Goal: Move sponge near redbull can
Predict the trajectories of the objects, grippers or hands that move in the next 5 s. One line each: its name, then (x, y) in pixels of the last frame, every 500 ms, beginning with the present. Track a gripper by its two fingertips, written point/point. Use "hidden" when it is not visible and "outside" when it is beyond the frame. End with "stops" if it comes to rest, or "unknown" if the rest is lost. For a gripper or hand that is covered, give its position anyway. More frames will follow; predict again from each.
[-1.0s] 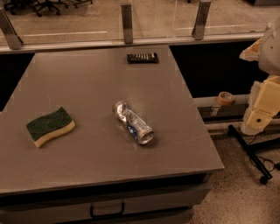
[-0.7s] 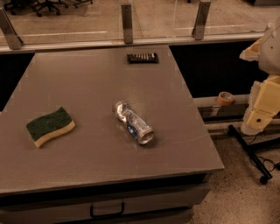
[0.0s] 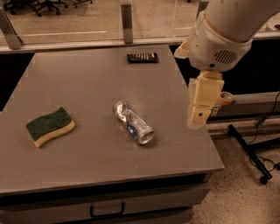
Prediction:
green and yellow sponge: (51, 127) (51, 127) (51, 127) (51, 127) (51, 127) (51, 127) (51, 127) (51, 127) (49, 125) (60, 116) (94, 95)
robot gripper: (195, 126)/(176, 55) (152, 130)/(126, 62) (109, 133)/(75, 69) (104, 133)/(70, 71) (89, 132)/(55, 76) (78, 137)/(47, 87) (70, 142)/(45, 98) (61, 142)/(42, 107) (52, 137)/(43, 117) (63, 126)/(56, 111) (96, 107)/(90, 92)

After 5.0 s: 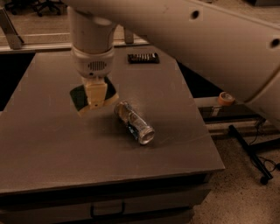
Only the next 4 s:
green and yellow sponge: (94, 95) (112, 88) (106, 83) (97, 83) (95, 93) (92, 102) (88, 107) (87, 111) (87, 112)
robot gripper: (96, 107)/(90, 92) (114, 100)/(108, 84) (108, 95)/(103, 80) (101, 95)/(95, 80) (97, 104)/(92, 89) (94, 112)/(88, 96) (91, 118)/(84, 99) (94, 120)/(82, 91) (103, 109)/(89, 65)

